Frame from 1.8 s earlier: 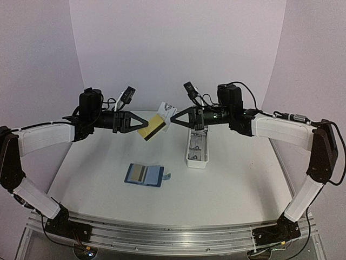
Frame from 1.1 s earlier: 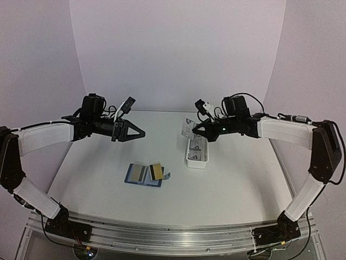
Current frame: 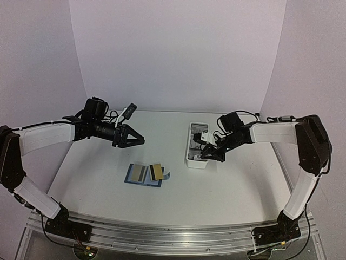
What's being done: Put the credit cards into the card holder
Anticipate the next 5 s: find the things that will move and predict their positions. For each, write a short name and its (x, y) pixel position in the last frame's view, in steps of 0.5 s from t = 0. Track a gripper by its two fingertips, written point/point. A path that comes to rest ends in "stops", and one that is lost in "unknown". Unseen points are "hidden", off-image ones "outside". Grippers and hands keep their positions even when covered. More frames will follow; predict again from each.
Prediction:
gold credit card with black stripe: (156, 172) (156, 172) (156, 172) (156, 172) (156, 172) (156, 172) (156, 172) (156, 172) (156, 169) (154, 156) (150, 143)
robot's left gripper: (143, 139)/(144, 141) (143, 139)/(144, 142) (135, 160)/(138, 162) (128, 166)/(134, 167) (138, 166)/(140, 168) (139, 177)/(141, 177) (139, 176)/(140, 177) (139, 176)/(140, 177) (139, 176)/(140, 176) (135, 169)/(138, 169) (138, 152)/(140, 149)
robot's right gripper: (202, 157)/(202, 154) (200, 162)/(201, 152) (172, 115)/(180, 113) (158, 165)/(167, 167) (157, 167)/(163, 169) (156, 165)/(162, 167) (156, 159)/(161, 161) (156, 164)/(159, 166) (157, 165)/(157, 165) (155, 146)/(155, 146) (154, 134)/(154, 134)

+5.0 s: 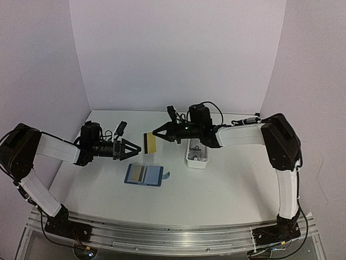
gold credit card with black stripe: (150, 143) (144, 140) (144, 141) (134, 148) (131, 149) (135, 148) (140, 142) (141, 130) (142, 126) (140, 142) (139, 167)
robot's left gripper: (138, 152)/(140, 149) (139, 143)/(141, 140) (140, 141)/(140, 141) (129, 138)/(129, 138) (128, 148)/(128, 148) (129, 147)/(129, 148) (131, 123)/(131, 147) (136, 135)/(136, 134) (138, 128)/(137, 128) (138, 141)/(138, 141) (135, 172)/(135, 172)
robot's right gripper: (154, 133)/(154, 133) (147, 129)/(147, 129) (147, 129)/(148, 131) (153, 127)/(158, 135) (136, 143)/(143, 151) (134, 153)/(134, 153) (145, 143)/(145, 143) (145, 130)/(145, 130) (142, 132)/(142, 132) (144, 143)/(150, 145) (156, 167)/(163, 169)

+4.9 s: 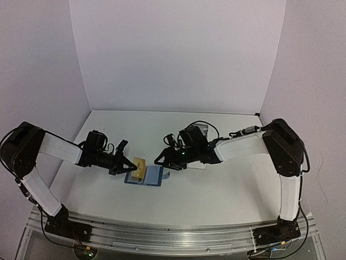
gold credit card with black stripe: (138, 168) (141, 164) (144, 162) (146, 166) (149, 169) (152, 171) (152, 170) (151, 169) (149, 169) (148, 171) (145, 173)
robot's left gripper: (136, 168)/(136, 168) (138, 168)/(138, 168) (141, 160)/(141, 160) (140, 165)/(142, 160) (130, 169)/(138, 163) (127, 171)/(133, 167) (127, 171)/(131, 169) stops
robot's right gripper: (155, 162)/(162, 165) (155, 168)/(162, 170) (147, 157)/(151, 159) (146, 159)/(146, 159) (153, 167)/(153, 167) (154, 169)/(154, 169) (154, 167)/(154, 167) (153, 166)/(153, 166) (151, 168)/(151, 168) (149, 169)/(149, 169) (147, 173)/(147, 173)

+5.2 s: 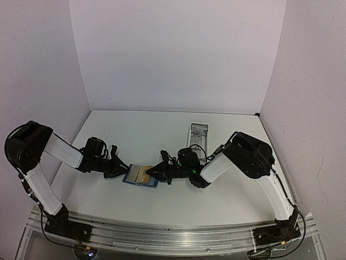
gold credit card with black stripe: (144, 174) (145, 173) (146, 169) (147, 174) (147, 174) (147, 174) (147, 171) (145, 145) (144, 118) (143, 93) (146, 91)
blue card holder: (142, 176) (142, 176) (137, 174) (135, 174) (135, 174) (137, 173) (138, 171) (137, 146) (136, 122) (135, 99) (134, 99)
robot's left gripper: (127, 171)/(129, 170) (128, 171)/(130, 169) (123, 169)/(133, 164) (114, 166)/(128, 162) (119, 168)/(130, 163) (125, 171)/(131, 165) (129, 169)/(129, 169) (130, 155)/(130, 154) (124, 111)/(124, 111) (121, 96)/(121, 96) (121, 95)/(121, 95)
robot's right gripper: (147, 172)/(147, 172) (148, 171)/(148, 171) (148, 168)/(148, 168) (150, 173)/(150, 173) (149, 173)/(149, 173) (149, 173)/(149, 173) (150, 172)/(150, 172) (152, 156)/(152, 156) (154, 98)/(154, 98) (146, 92)/(146, 92) (149, 90)/(149, 90)

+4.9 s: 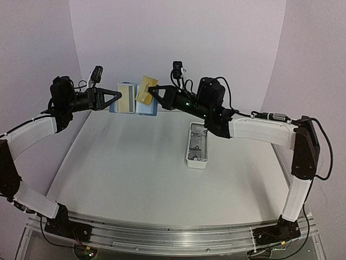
gold credit card with black stripe: (146, 90) (146, 93) (146, 95) (143, 95) (142, 100) (142, 104) (143, 104) (144, 108) (147, 139) (144, 148) (140, 146)
blue card holder: (134, 99) (134, 99) (134, 98) (132, 98) (132, 101) (134, 104) (134, 103) (136, 109) (142, 159) (142, 174) (142, 174)
robot's left gripper: (121, 95)/(121, 95) (121, 95)/(121, 94) (121, 95)/(121, 95) (120, 94)/(120, 94) (119, 96)/(119, 96) (120, 99)/(120, 99) (121, 99)/(121, 99) (124, 104)/(124, 104) (133, 157)/(133, 157) (128, 171)/(132, 169) (121, 144)/(126, 144)
robot's right gripper: (150, 89)/(150, 89) (151, 91)/(151, 91) (151, 92)/(151, 92) (147, 93)/(147, 93) (143, 97)/(143, 97) (144, 101)/(144, 101) (144, 101)/(144, 101) (145, 106)/(145, 106) (151, 143)/(151, 143) (146, 152)/(146, 152) (142, 146)/(142, 146)

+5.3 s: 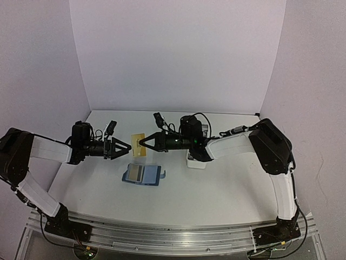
gold credit card with black stripe: (138, 145) (137, 144) (137, 153) (139, 169) (139, 168) (142, 174) (141, 175) (140, 176) (142, 176) stops
robot's left gripper: (128, 150)/(130, 147) (136, 147)/(136, 147) (136, 156)/(136, 156) (138, 171)/(138, 171) (138, 170)/(138, 170) (141, 176)/(141, 176) (142, 177)/(142, 177) (139, 178)/(139, 178) (142, 179)/(142, 179) (143, 177)/(143, 177) (148, 178)/(150, 177)
robot's right gripper: (140, 143)/(140, 143) (139, 143)/(139, 143) (147, 157)/(151, 160) (151, 169)/(155, 170) stops

